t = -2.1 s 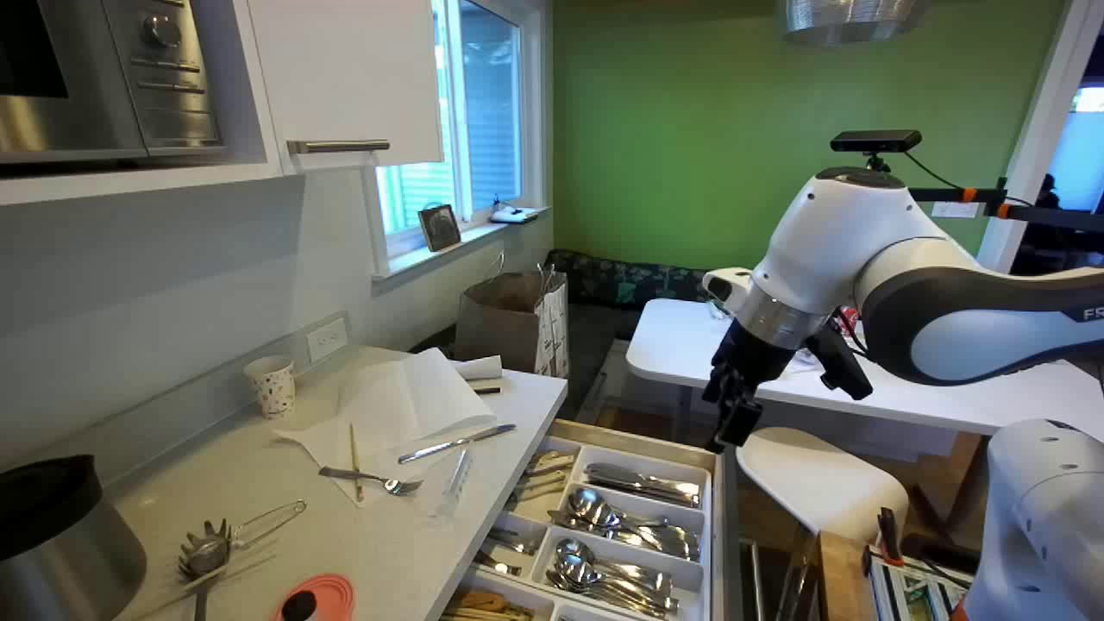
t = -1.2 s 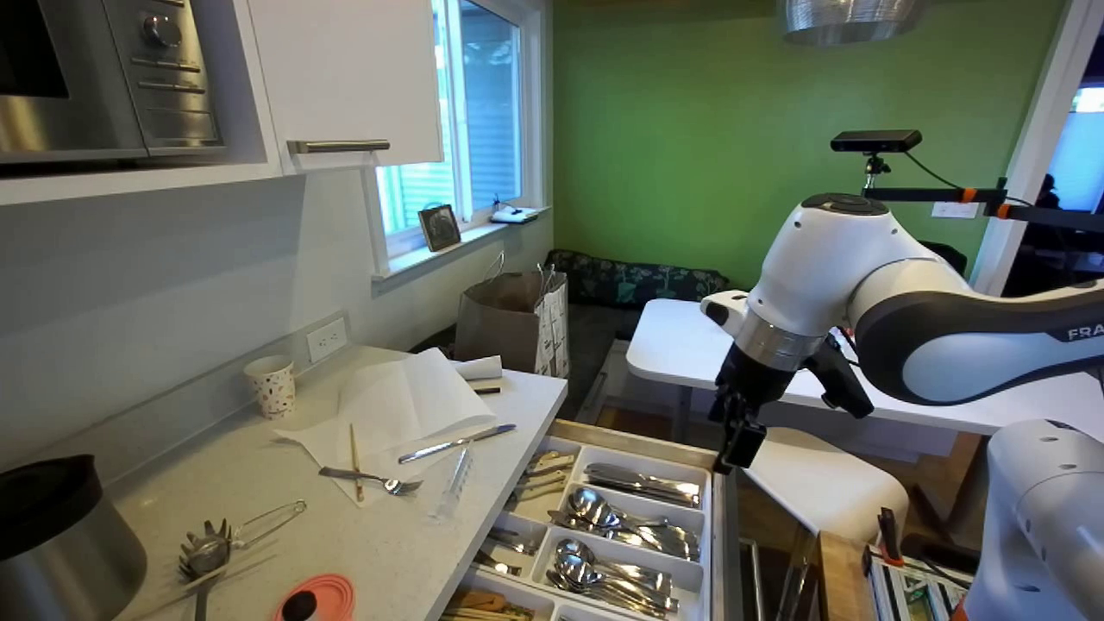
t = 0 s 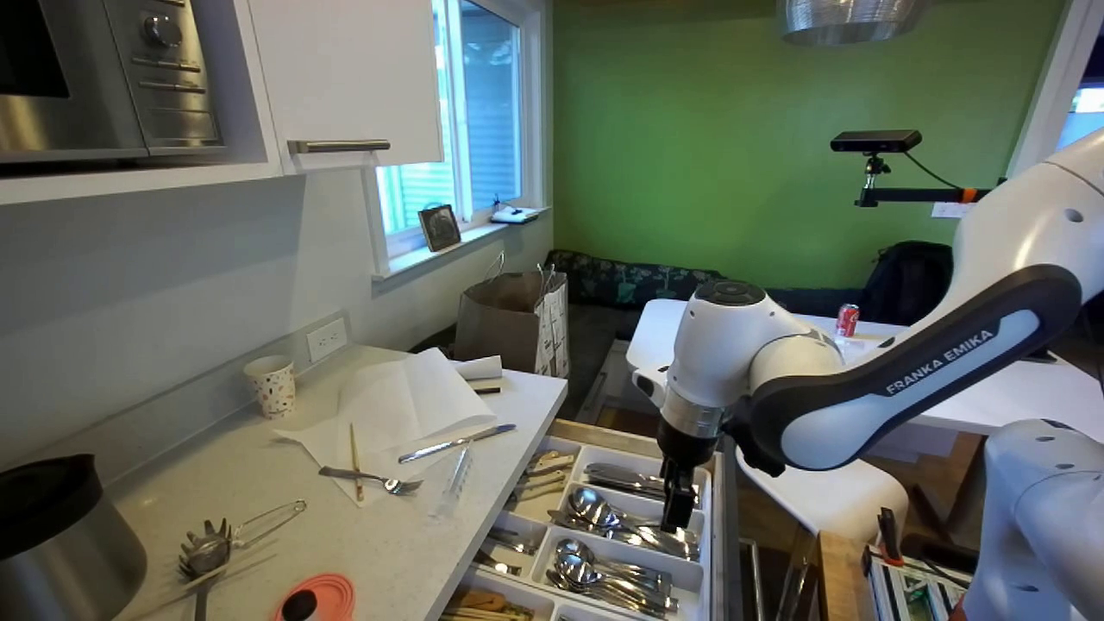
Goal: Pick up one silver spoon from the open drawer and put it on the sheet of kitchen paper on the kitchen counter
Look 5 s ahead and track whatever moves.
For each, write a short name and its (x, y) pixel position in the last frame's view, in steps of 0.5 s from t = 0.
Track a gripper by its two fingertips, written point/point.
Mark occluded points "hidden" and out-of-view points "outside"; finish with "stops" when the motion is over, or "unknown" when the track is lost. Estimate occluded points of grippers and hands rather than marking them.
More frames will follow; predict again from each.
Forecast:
gripper: (664, 479)/(666, 529) (652, 500)/(645, 546) (644, 511)/(635, 556) (643, 512)/(634, 556) (634, 533)/(627, 569) (623, 553)/(617, 581) (614, 567)/(610, 587) (610, 576)/(608, 586) (608, 579)/(607, 583) (604, 570)/(603, 574) (604, 562)/(603, 566)

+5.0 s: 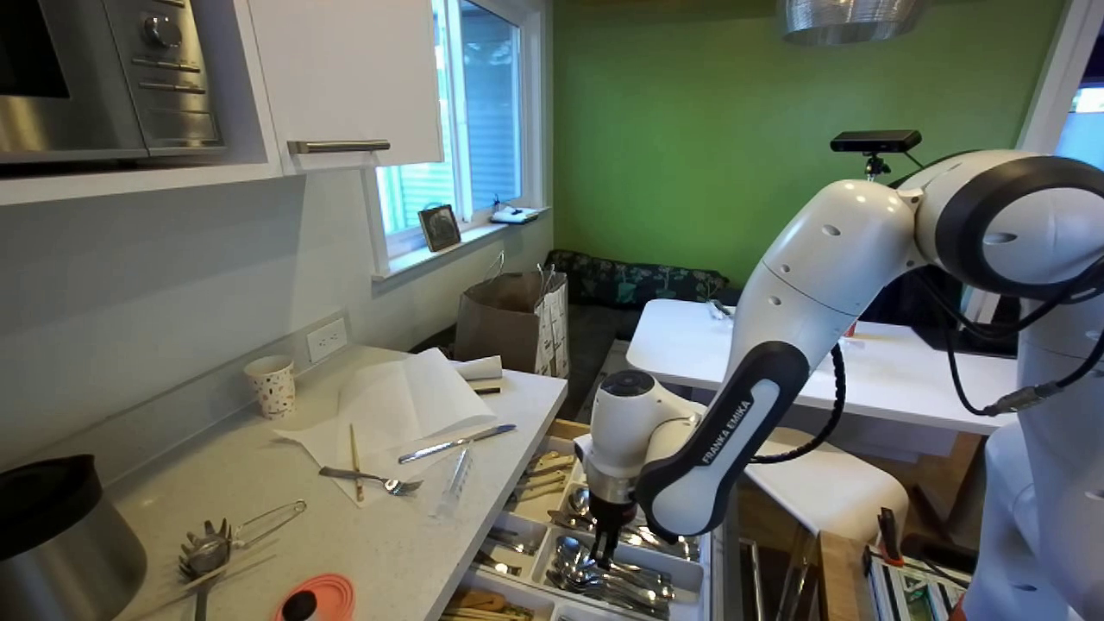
silver spoon: (607, 569) (609, 572) (611, 576) (611, 576) (611, 576) (610, 572) (609, 552) (610, 505) (605, 478) (570, 466) (506, 444)
gripper: (604, 562)/(603, 566) (610, 562)/(609, 566) (616, 573)/(615, 577) (615, 573)/(614, 579) (614, 574)/(614, 578) (612, 567)/(611, 571) (605, 547)/(605, 551) (606, 495)/(605, 499) (606, 473)/(606, 477) (562, 465)/(561, 469) (500, 430)/(497, 433)

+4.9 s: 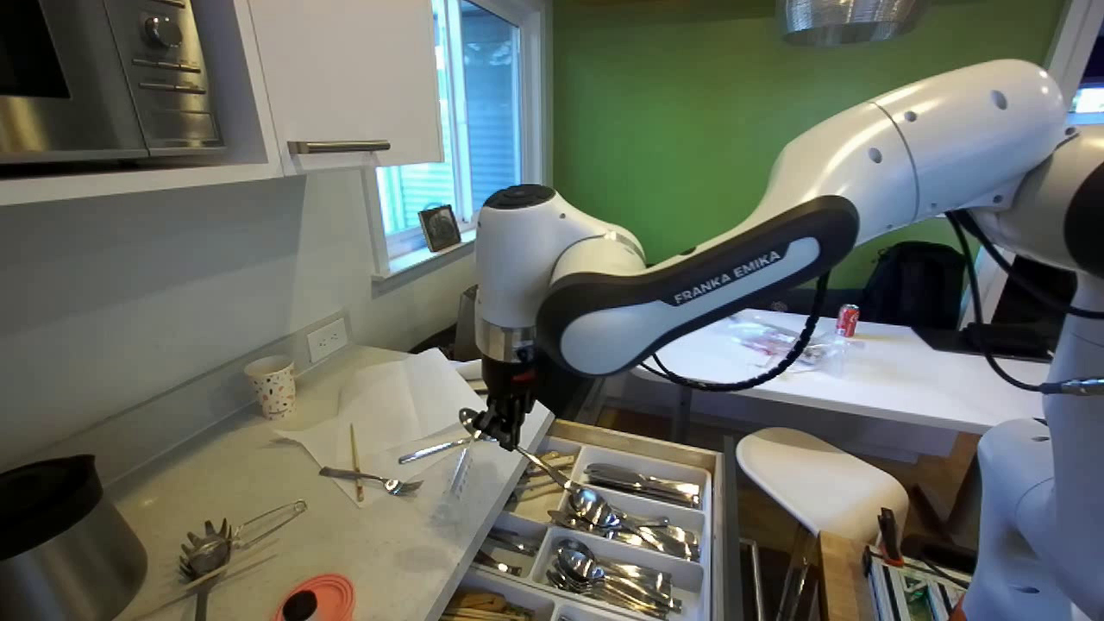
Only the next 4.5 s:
silver spoon: (514, 448) (486, 433) (457, 418) (439, 417) (421, 418) (406, 420) (415, 430) (419, 437) stops
gripper: (510, 440)/(508, 444) (476, 410)/(472, 412) (453, 407)/(449, 409) (446, 406)/(442, 407) (425, 423)/(420, 423) (411, 417)/(408, 415) (423, 423)/(420, 421) (434, 430)/(418, 421) (456, 390)/(409, 383) (472, 370)/(418, 375)

